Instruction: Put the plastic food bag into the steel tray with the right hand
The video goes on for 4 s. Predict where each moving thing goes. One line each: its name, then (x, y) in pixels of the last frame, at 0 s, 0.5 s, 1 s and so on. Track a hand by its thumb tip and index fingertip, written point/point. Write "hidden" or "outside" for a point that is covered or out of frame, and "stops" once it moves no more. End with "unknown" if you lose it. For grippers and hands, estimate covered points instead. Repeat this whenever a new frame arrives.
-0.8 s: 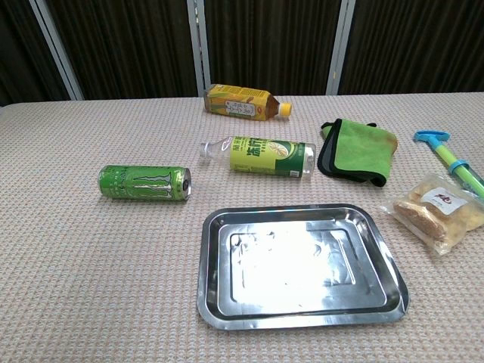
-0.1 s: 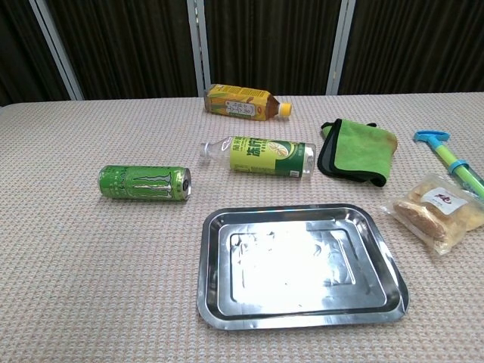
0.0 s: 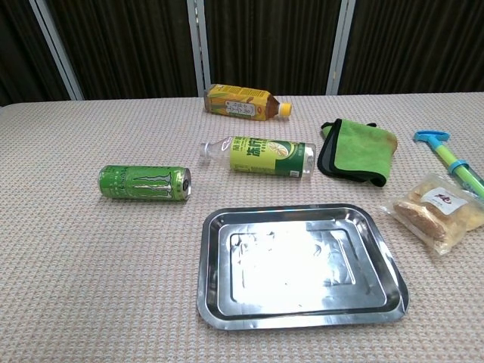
clear plastic food bag: (437, 213) (437, 213) (437, 213) (437, 213) (438, 215) (441, 218) (433, 206) (370, 206) (296, 236)
right robot hand: outside outside (462, 224)/(398, 137) (456, 228)/(393, 151) (447, 241)/(387, 173) (441, 248)/(393, 189) (428, 236)/(391, 181) (367, 241)/(325, 174) (318, 253)/(261, 177)

